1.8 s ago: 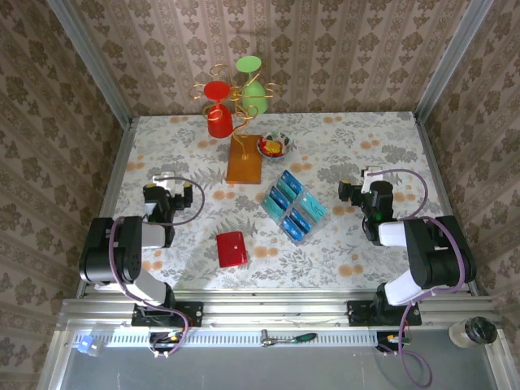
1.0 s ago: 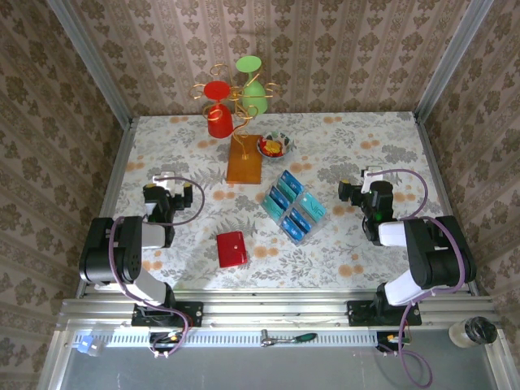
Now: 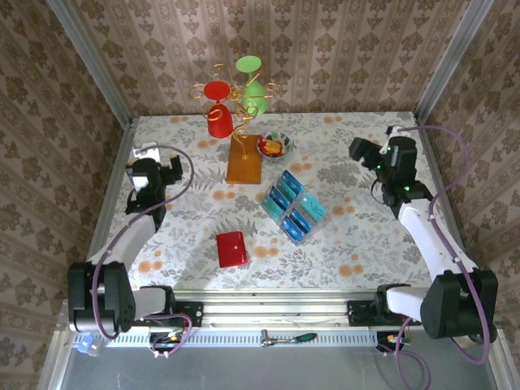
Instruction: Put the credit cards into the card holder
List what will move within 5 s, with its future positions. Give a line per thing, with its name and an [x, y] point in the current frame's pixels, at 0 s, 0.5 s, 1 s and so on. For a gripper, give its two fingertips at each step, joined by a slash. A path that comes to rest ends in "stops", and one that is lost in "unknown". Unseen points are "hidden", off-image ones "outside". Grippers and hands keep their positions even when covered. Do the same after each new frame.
clear stand with cards: [293, 207] [293, 207] [293, 207] [294, 207] [309, 199] [325, 190] [333, 185] stops
blue credit card: [292, 229] [292, 229] [292, 229] [293, 229] [308, 221] hidden [331, 207] stops
robot's left gripper: [140, 163]/[171, 157] [165, 176]/[195, 168] [159, 186]/[188, 175] [160, 190]/[188, 178] [160, 191]/[188, 179] [161, 192]/[189, 180] [174, 210]/[202, 201] [185, 240]/[215, 236] [188, 242]/[217, 239] [188, 247]/[218, 245] [189, 248]/[219, 244]
robot's right gripper: [357, 141]/[382, 151] [271, 215]/[293, 209] [252, 233]/[274, 226] [247, 230]/[269, 223] [260, 223]/[282, 217] [284, 203]/[305, 200] [255, 217]/[275, 216] [245, 242]/[259, 244] [240, 249]/[252, 251] [235, 250]/[246, 253] [237, 252]/[239, 252]

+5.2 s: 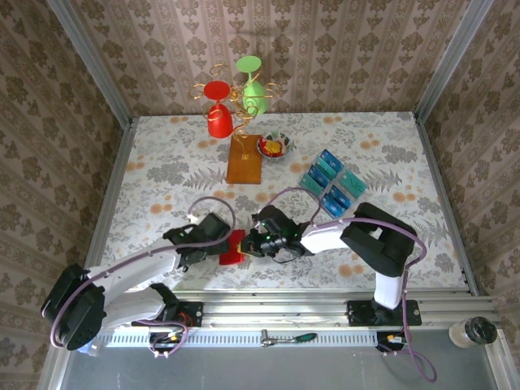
red card holder: [232, 247] [246, 220] [259, 194] [257, 190] [255, 189] [255, 192] [251, 191] [249, 193] [253, 194] [249, 185] [250, 182]
robot's left gripper: [190, 241]/[220, 238] [214, 187]/[239, 179] [238, 174]/[253, 167] [246, 173]/[256, 167] [251, 172]/[256, 169] [252, 174]/[253, 174] [244, 172]/[245, 172] [244, 174]/[245, 173] [246, 176]/[247, 175] [241, 168]/[242, 166] [241, 162]/[241, 161]
robot's right gripper: [241, 249]/[241, 249] [270, 201]/[270, 201] [268, 199]/[268, 199] [266, 195]/[266, 195] [265, 194]/[265, 194] [269, 189]/[279, 195] [255, 194]/[275, 193] [254, 192]/[272, 190] [293, 206]/[311, 206] [266, 192]/[281, 198] [263, 177]/[271, 182]

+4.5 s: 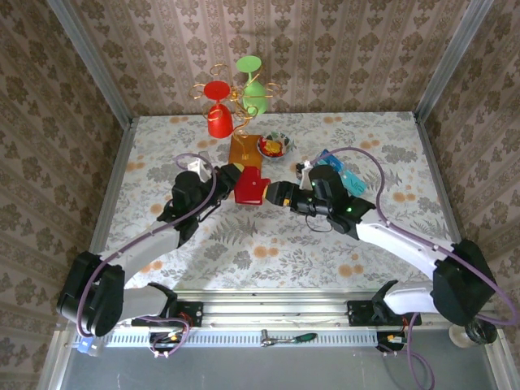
red card holder: [249, 185] [250, 182] [250, 178] [250, 176] [251, 176] [251, 174] [253, 176] [258, 191] [266, 210] [268, 213] [266, 222]
robot's left gripper: [241, 168]/[242, 166] [241, 162]/[241, 161] [242, 160]/[242, 159] [242, 160]/[242, 159] [242, 159]/[242, 158] [243, 158]/[243, 157] [243, 157]/[242, 156] [226, 182]/[233, 167] [231, 183]/[260, 183] [235, 196]/[264, 205] [217, 216]/[244, 225]
robot's right gripper: [266, 192]/[280, 198] [263, 177]/[270, 182] [262, 177]/[267, 181] [263, 174]/[266, 179] [261, 174]/[262, 178] [260, 173]/[261, 176] [261, 173]/[261, 174] [266, 189]/[266, 189] [274, 207]/[274, 207] [277, 209]/[277, 209] [287, 220]/[287, 220]

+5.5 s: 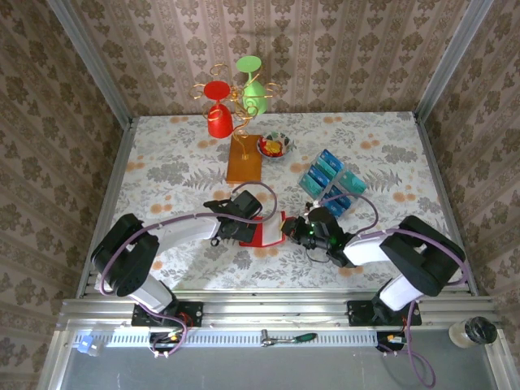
robot's left gripper: [218, 221]/[245, 230] [215, 223]/[242, 232] [215, 222]/[242, 231] [215, 222]/[242, 231] [214, 222]/[241, 230] [214, 219]/[242, 225] [241, 211]/[268, 212] [251, 220]/[275, 216] [240, 227]/[265, 225] [236, 230]/[261, 230] [235, 230]/[261, 232]
robot's right gripper: [281, 226]/[281, 226] [279, 227]/[285, 232] [289, 221]/[295, 225] [281, 221]/[282, 221] [291, 229]/[292, 229] [287, 226]/[289, 227] [285, 226]/[287, 226] [285, 227]/[287, 227] [285, 228]/[289, 229] [282, 225]/[282, 225] [276, 223]/[276, 223]

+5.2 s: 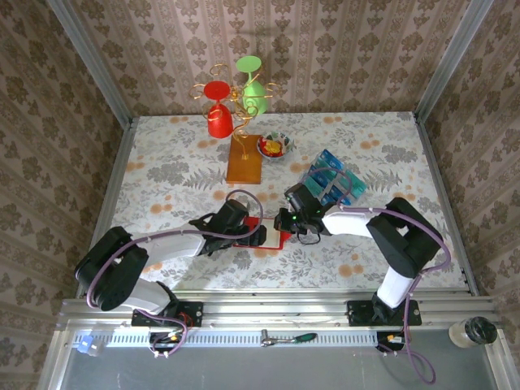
robot's left gripper: [235, 230]/[261, 233] [234, 231]/[260, 235] [235, 232]/[261, 237] [237, 227]/[263, 233] [237, 230]/[260, 236] [237, 230]/[260, 236] [237, 230]/[260, 235] [236, 227]/[261, 232] [217, 216]/[244, 217] [205, 218]/[232, 217] [205, 220]/[232, 218]
robot's right gripper: [276, 225]/[276, 225] [271, 224]/[271, 224] [269, 224]/[269, 224] [268, 224]/[268, 224] [266, 223]/[269, 224] [265, 219]/[276, 222] [263, 219]/[274, 222] [258, 218]/[267, 222] [246, 212]/[258, 218] [232, 214]/[247, 221] [234, 213]/[248, 221]

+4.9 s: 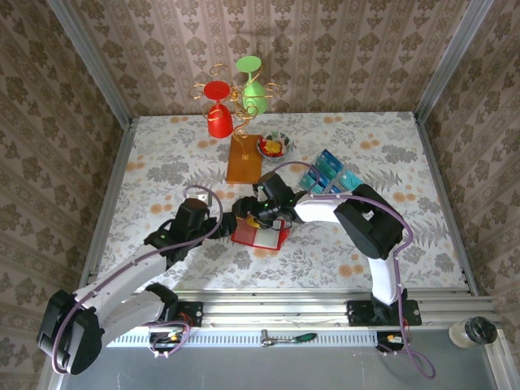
robot's left gripper: [204, 219]/[231, 217] [208, 222]/[235, 220] [221, 215]/[248, 218] [214, 219]/[242, 223] [211, 226]/[239, 228] [213, 228]/[240, 230] [212, 226]/[239, 229] [215, 218]/[242, 221] stops
robot's right gripper: [233, 215]/[247, 222] [245, 205]/[258, 213] [272, 212]/[288, 216] [287, 230]/[298, 231] [301, 234]/[304, 235] [297, 231]/[310, 232] [312, 197]/[326, 197] [326, 199]/[337, 197] [329, 202]/[339, 199] [330, 202]/[334, 201] [326, 202]/[326, 202]

